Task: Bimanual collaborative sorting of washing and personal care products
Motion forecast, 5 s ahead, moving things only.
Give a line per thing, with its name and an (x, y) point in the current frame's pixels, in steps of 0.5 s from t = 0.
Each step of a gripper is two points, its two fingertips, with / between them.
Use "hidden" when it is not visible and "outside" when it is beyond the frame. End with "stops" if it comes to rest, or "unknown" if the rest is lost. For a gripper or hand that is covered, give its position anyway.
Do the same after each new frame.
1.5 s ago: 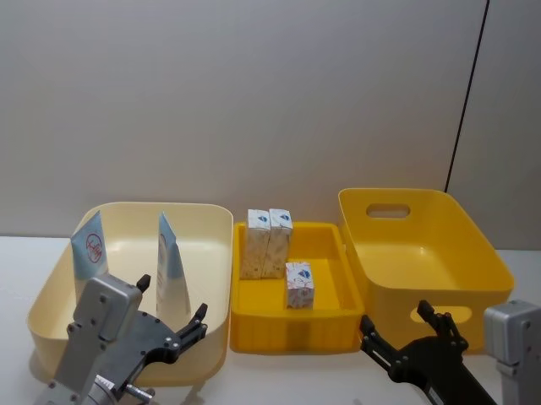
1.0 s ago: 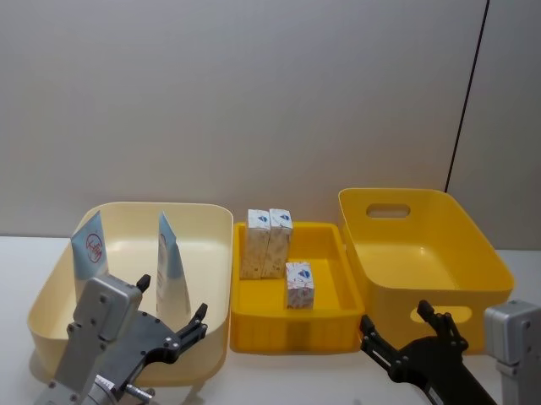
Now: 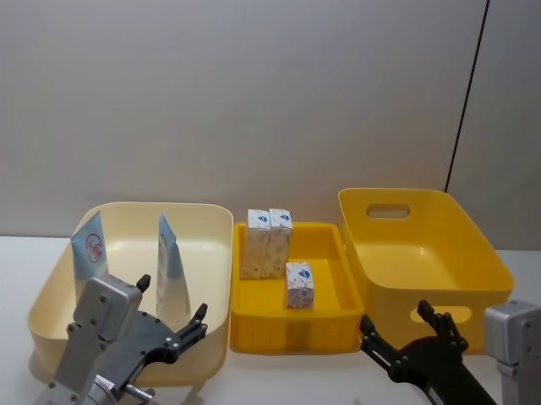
robot's right gripper: (364, 319)/(420, 302) (331, 313)/(387, 294) (300, 303)/(357, 284) (302, 291)/(358, 276) (295, 284)/(349, 270) (287, 284)/(339, 271) (273, 286)/(324, 273) (269, 283)/(320, 270) (281, 279)/(332, 267) (275, 284)/(326, 273) (265, 289)/(316, 279)

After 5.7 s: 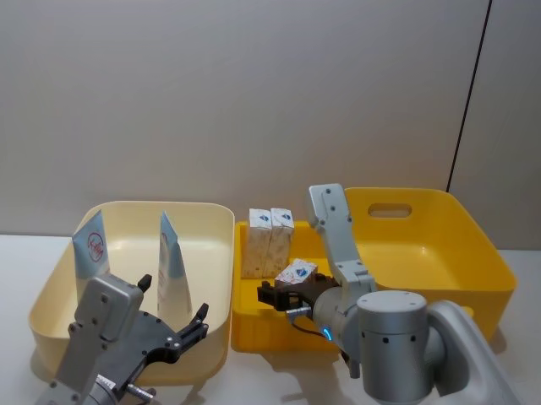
small patterned tissue pack: (294, 295) (293, 293) (292, 290) (291, 287) (289, 270) (297, 219) (339, 172) (406, 177) (468, 218) (483, 228) (468, 215)
robot's right gripper: (265, 286)/(316, 276) (269, 283)/(313, 275) (279, 281)/(304, 276) (280, 281)/(303, 276) (277, 267)/(300, 262) (277, 215)/(302, 209) (323, 154)/(349, 148) (402, 162)/(430, 158) (463, 208)/(491, 206) (478, 222)/(507, 221) (456, 201)/(485, 198)

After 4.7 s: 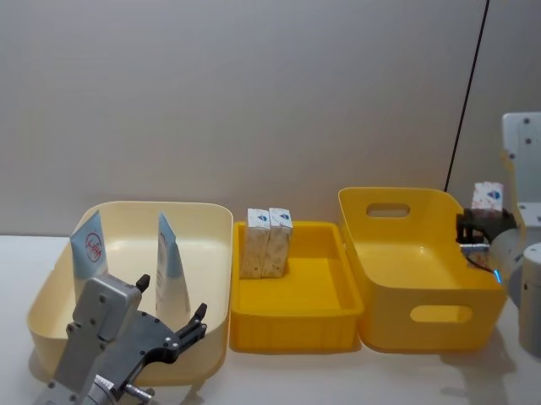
small patterned tissue pack: (483, 224) (459, 208) (435, 234) (425, 266) (415, 288) (403, 295) stops
robot's left gripper: (147, 276)/(202, 305) (147, 276)/(202, 305) (147, 276)/(202, 305) (147, 276)/(202, 305) (149, 269)/(203, 298) (153, 252)/(205, 279) (148, 245)/(198, 270) (153, 248)/(201, 272) (160, 250)/(200, 270) (171, 256)/(189, 265) (173, 257)/(187, 265)
robot's right gripper: (471, 212)/(499, 210) (447, 197)/(475, 194) (424, 222)/(450, 219) (401, 244)/(446, 238) (393, 243)/(449, 234) (386, 225)/(446, 214) (383, 217)/(444, 205) stops

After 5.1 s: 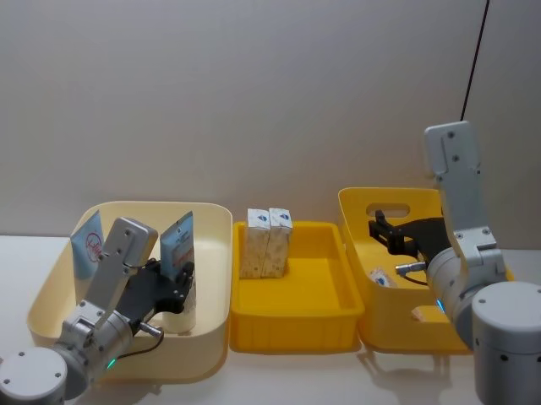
small patterned tissue pack: (401, 296) (401, 296) (403, 299) (412, 311) (412, 311) (412, 311) hidden hidden hidden hidden hidden
blue and white cleanser tube: (178, 274) (179, 268) (186, 231) (197, 192) (208, 180) (214, 175) (214, 182) (212, 183) (217, 181) (228, 177) (239, 176)
robot's left gripper: (173, 257)/(187, 265) (175, 248)/(189, 255) (182, 212)/(197, 220) (193, 169)/(209, 178) (206, 153)/(222, 162) (211, 158)/(227, 166) (207, 165)/(223, 174) (206, 165)/(222, 174) (212, 162)/(228, 172) (224, 158)/(240, 168) (236, 159)/(253, 170)
robot's right gripper: (381, 215)/(444, 202) (381, 215)/(444, 202) (381, 215)/(443, 202) (363, 205)/(424, 185) (326, 205)/(382, 176) (292, 212)/(343, 176) (270, 215)/(319, 177) (241, 229)/(286, 187) (231, 233)/(275, 191) (221, 232)/(264, 190) (211, 230)/(254, 188)

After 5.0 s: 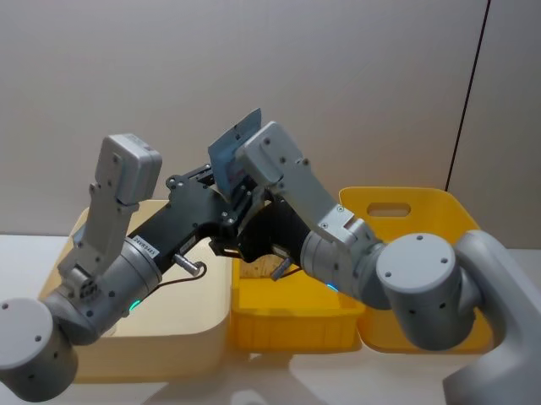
blue and white cleanser tube: (239, 176) (248, 177) (249, 177) (249, 177) (247, 177) (284, 165) (345, 145) (398, 136) (430, 148) (440, 171) (439, 204)
robot's left gripper: (236, 159)/(253, 170) (241, 160)/(257, 171) (243, 160)/(259, 171) (243, 160)/(260, 171) (234, 152)/(272, 178) (226, 148)/(278, 183) stops
robot's right gripper: (211, 230)/(254, 188) (213, 223)/(246, 191) (214, 221)/(243, 193) (214, 220)/(242, 193) (214, 220)/(242, 193) (252, 201)/(281, 176) (320, 174)/(352, 152) (387, 160)/(419, 138) (419, 184)/(450, 164) (425, 211)/(457, 195) (415, 212)/(446, 201)

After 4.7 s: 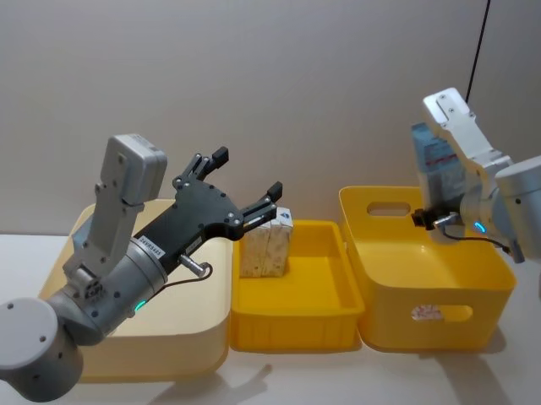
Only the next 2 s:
blue and white cleanser tube: (443, 180) (436, 220) (431, 255) (430, 270) (429, 270)
robot's right gripper: (421, 213)/(453, 199) (407, 212)/(446, 200) (398, 212)/(447, 200) stops

